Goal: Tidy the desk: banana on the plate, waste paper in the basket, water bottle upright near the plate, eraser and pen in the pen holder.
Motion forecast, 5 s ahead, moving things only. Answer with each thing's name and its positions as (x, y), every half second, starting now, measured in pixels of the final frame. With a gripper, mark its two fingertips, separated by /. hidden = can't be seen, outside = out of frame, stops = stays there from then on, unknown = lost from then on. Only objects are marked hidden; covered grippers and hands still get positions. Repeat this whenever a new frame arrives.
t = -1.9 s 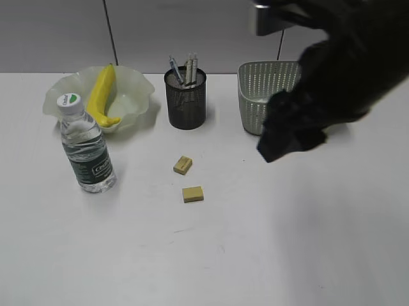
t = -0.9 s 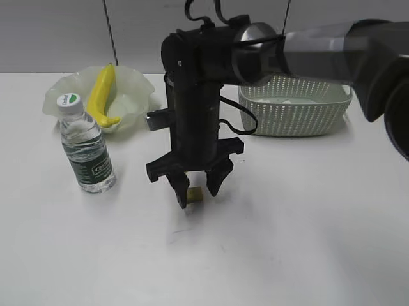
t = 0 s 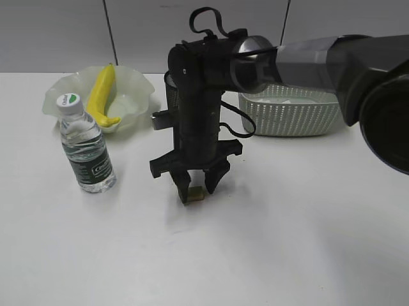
yellow eraser: (194, 194) (194, 191) (179, 128) (178, 77) (178, 52) hidden hidden hidden hidden hidden hidden
robot's right gripper: (184, 196)/(208, 189) (182, 198)/(203, 193) (173, 155)/(190, 151) (166, 64)/(183, 61) (167, 55)/(183, 53) (166, 74)/(188, 71) (175, 61)/(200, 57) (174, 50)/(197, 45) (241, 58)/(267, 47) (401, 216)/outside outside

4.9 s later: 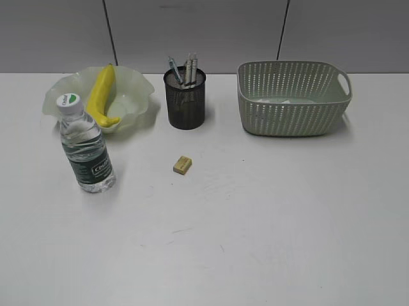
robot's left gripper: outside outside (95, 87)/(114, 96) (172, 108)/(194, 118) (172, 148)/(194, 159) (177, 159)/(198, 170) (182, 163)/(186, 166) (186, 156)/(187, 156) (180, 152)/(197, 162) (183, 170)/(191, 177) (203, 100)/(212, 105)

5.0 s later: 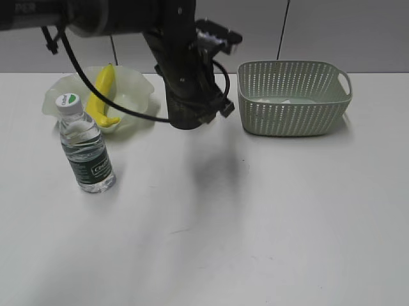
robot's left gripper: (202, 110)/(210, 115) (175, 53)/(184, 55) (174, 70)/(185, 70) (171, 61)/(191, 60) outside outside outside stops

